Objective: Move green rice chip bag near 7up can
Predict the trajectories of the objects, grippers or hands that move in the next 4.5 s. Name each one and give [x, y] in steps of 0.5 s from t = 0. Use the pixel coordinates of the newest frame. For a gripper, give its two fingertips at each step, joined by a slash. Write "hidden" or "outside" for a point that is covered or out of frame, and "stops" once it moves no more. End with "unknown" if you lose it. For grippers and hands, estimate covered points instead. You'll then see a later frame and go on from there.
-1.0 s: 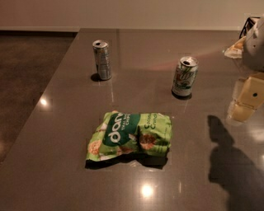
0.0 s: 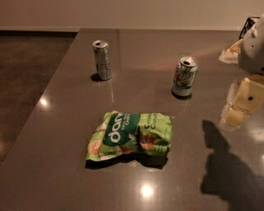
green rice chip bag: [130, 136] [130, 136] [130, 136] [130, 136] [130, 136] [130, 135] [138, 131] [151, 121] [166, 104] [174, 102]
robot gripper: [226, 129]/[219, 59] [200, 147]/[203, 71] [166, 165]/[181, 84] [146, 166]/[166, 96] [139, 162]/[160, 105] [141, 155]/[156, 119] [150, 145]/[160, 123] [163, 131]/[169, 117] [177, 113]/[183, 101] [185, 110]/[191, 98]

